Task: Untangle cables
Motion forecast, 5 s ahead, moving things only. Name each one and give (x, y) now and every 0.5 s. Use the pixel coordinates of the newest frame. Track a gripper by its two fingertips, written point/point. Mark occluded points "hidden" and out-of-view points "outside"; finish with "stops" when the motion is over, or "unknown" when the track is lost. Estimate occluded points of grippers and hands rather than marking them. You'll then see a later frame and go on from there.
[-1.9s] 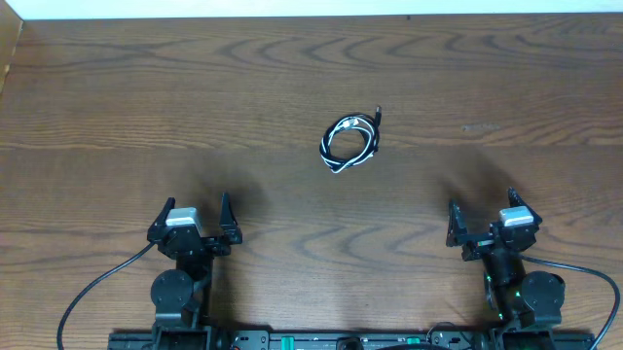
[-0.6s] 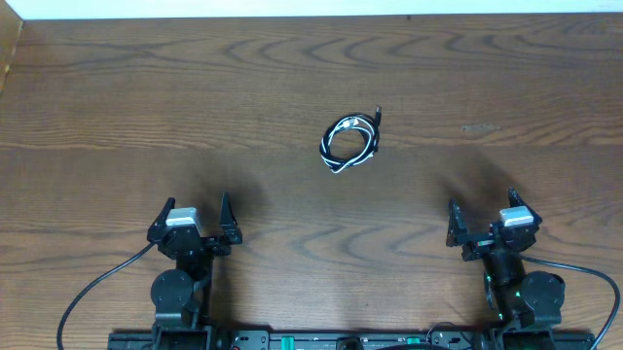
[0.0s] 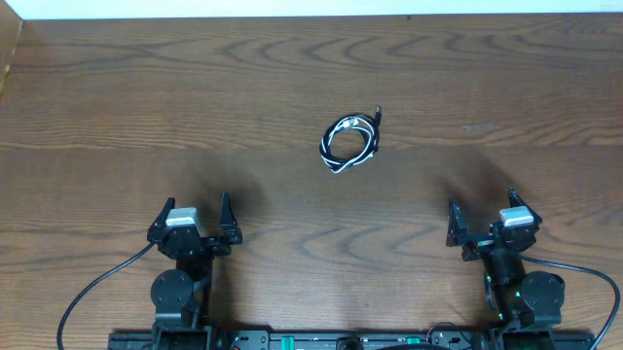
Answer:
robot's left gripper: (175, 199)/(225, 196) (175, 199)/(225, 196) (175, 199)/(225, 196) (172, 198)/(223, 193) (186, 161)/(238, 162) (227, 122)/(276, 127) (280, 119)/(324, 127) (329, 143)/(355, 157) (341, 163)/(355, 175) (344, 157)/(353, 166) (346, 166)/(347, 167)
robot's right gripper: (451, 201)/(505, 191) (451, 201)/(505, 191) (451, 201)/(504, 191) (446, 202)/(498, 191) (443, 174)/(495, 157) (442, 141)/(494, 127) (436, 142)/(485, 128) (439, 148)/(480, 136) (441, 151)/(478, 141) stops

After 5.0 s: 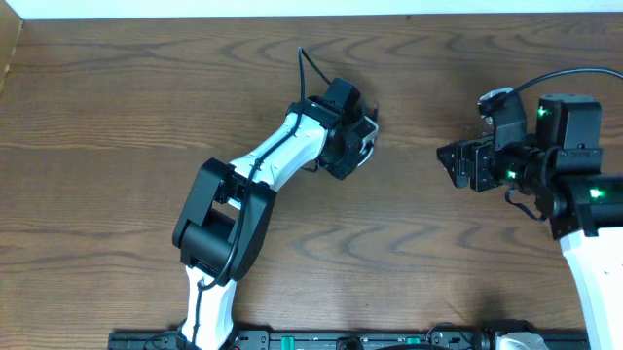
black cable: (351, 139) (348, 131) (357, 131) (364, 129) (363, 125) (361, 120) (366, 135) (342, 148) (331, 145) (343, 145) (342, 144)
white cable: (350, 143) (347, 135) (357, 136) (364, 136) (361, 132) (358, 128) (367, 143) (336, 158) (325, 157) (337, 151) (338, 150)
robot's left gripper: (346, 166)/(347, 167) (348, 141)/(350, 142) (369, 134)/(370, 134) (369, 130)/(371, 130) (368, 118)/(370, 118) (337, 100)/(338, 100) (321, 120)/(323, 120) (323, 131)/(325, 131) (331, 126)/(332, 126) (336, 110)/(337, 108) (337, 110)/(338, 109)
robot's right gripper: (438, 152)/(474, 142) (433, 137)/(465, 131) (404, 120)/(429, 124) (379, 119)/(400, 131) (360, 132)/(378, 143) (396, 151)/(396, 151) (431, 166)/(431, 166) (436, 167)/(448, 171) (401, 146)/(419, 149) (357, 126)/(366, 118) (332, 129)/(338, 124)

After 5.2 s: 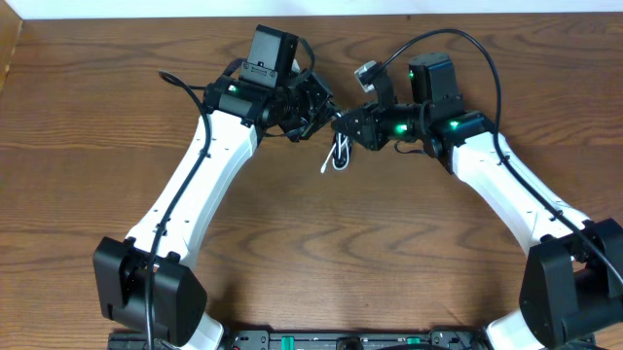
black cable: (341, 143) (342, 141) (364, 133) (364, 142) (374, 142) (379, 137) (378, 137) (373, 139) (368, 142) (364, 131) (365, 131)
white cable: (338, 150) (336, 149) (362, 140) (361, 144) (371, 143) (383, 143) (382, 145) (372, 148) (362, 152) (362, 138) (362, 138)
robot's left gripper: (337, 110)/(338, 109) (334, 113)/(339, 109) (335, 127)/(348, 127) (352, 130)/(364, 132) (366, 139)/(368, 139) (367, 138)/(368, 139) (359, 135)/(360, 135) (365, 139)/(366, 139) (369, 124)/(371, 124) (373, 107)/(374, 107) (372, 104)/(374, 104)
robot's right gripper: (334, 124)/(337, 122) (340, 117)/(340, 117) (363, 111)/(363, 111) (362, 115)/(362, 115) (363, 115)/(363, 115) (404, 132)/(404, 132) (450, 160)/(450, 160) (416, 149)/(427, 153) (400, 129)/(416, 135) (378, 116)/(387, 122) (366, 117)/(375, 122)

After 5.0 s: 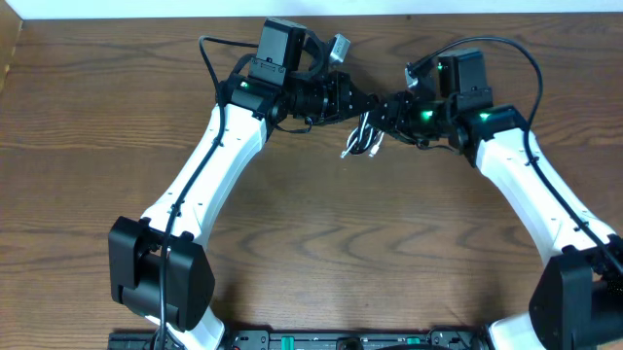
black cable: (365, 131) (378, 127) (360, 137) (315, 157) (356, 140) (351, 143) (350, 138) (374, 114) (379, 112) (376, 128) (367, 157)
white cable: (362, 138) (371, 139) (352, 147) (308, 170) (350, 153) (350, 155) (349, 154) (371, 122) (367, 125) (354, 142) (334, 168)
robot's left gripper: (372, 104)/(374, 104) (362, 107)/(363, 106) (320, 143)/(321, 143) (326, 140)/(328, 140) (353, 113)/(354, 113) (355, 108)/(357, 108) (358, 109)/(359, 108) (310, 137)/(311, 136) (319, 153)/(321, 153) (293, 163)/(295, 163) (300, 153)/(302, 154)
robot's right gripper: (366, 117)/(375, 122) (394, 129)/(394, 129) (437, 101)/(437, 101) (445, 96)/(446, 105) (385, 117)/(393, 124) (348, 132)/(361, 138) (345, 140)/(345, 140) (402, 97)/(402, 97) (414, 71)/(414, 71) (472, 51)/(472, 51) (465, 107)/(465, 107)

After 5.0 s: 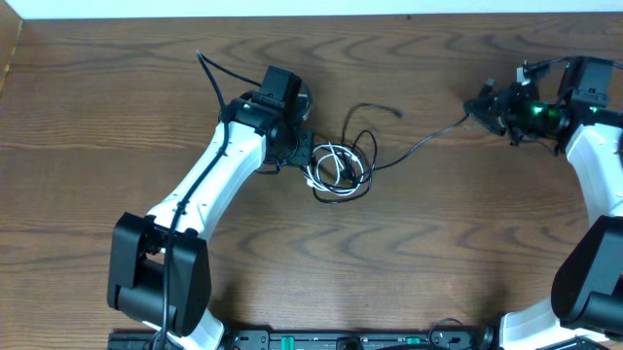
black cable: (367, 157) (325, 139) (352, 153) (339, 157) (339, 161) (341, 163) (347, 158) (363, 135) (369, 133) (382, 138) (385, 153)
white cable: (334, 168) (306, 140) (342, 133) (325, 160) (327, 162) (330, 162) (341, 157) (371, 142) (374, 150) (384, 160) (329, 170)
robot's left gripper: (300, 153)/(302, 154) (320, 98)/(321, 99) (326, 83)/(327, 83) (326, 83)/(328, 82) (326, 92)/(328, 92) (325, 99)/(327, 99) (321, 97)/(322, 98) (271, 80)/(272, 80) (252, 88)/(254, 87) (230, 97)/(232, 97) (225, 99)/(227, 98)
robot's right gripper: (465, 107)/(465, 107) (463, 115)/(481, 131) (413, 110)/(422, 117) (360, 123)/(372, 128) (360, 120)/(375, 126) (341, 128)/(352, 124) (381, 150)/(381, 150) (456, 161)/(456, 161) (502, 168)/(502, 168) (545, 180)/(545, 180) (525, 163)/(525, 163)

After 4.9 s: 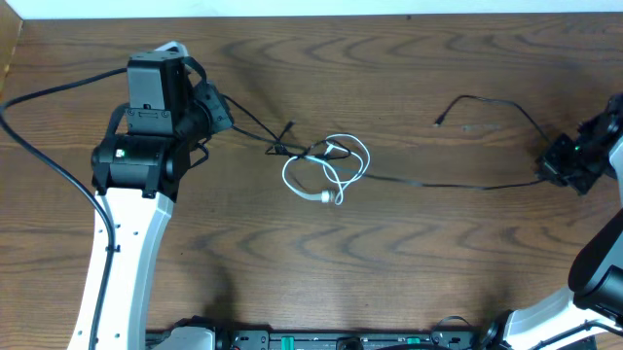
black cable: (389, 152) (365, 157) (364, 136) (361, 136) (360, 135) (379, 128) (417, 145) (407, 135) (416, 145) stops
white cable: (329, 170) (328, 171) (337, 157) (336, 157) (333, 158) (348, 144) (406, 166) (388, 160) (389, 165) stops
robot's left gripper: (214, 99)/(216, 99) (292, 83)/(293, 83) (318, 53)/(319, 53) (313, 43)/(314, 43) (312, 42)/(313, 42) (305, 59)/(306, 59) (268, 48)/(269, 47) (311, 99)/(329, 99) (351, 121)/(370, 124) (372, 139)/(391, 146) (390, 155)/(391, 156)
robot's right gripper: (537, 170)/(537, 170) (465, 139)/(491, 152) (415, 111)/(440, 107) (346, 153)/(358, 137) (330, 162)/(334, 150) (371, 133)/(371, 133) (459, 159)/(459, 159) (423, 124)/(423, 124) (422, 121)/(422, 121) (421, 123)/(421, 123) (426, 126)/(426, 126)

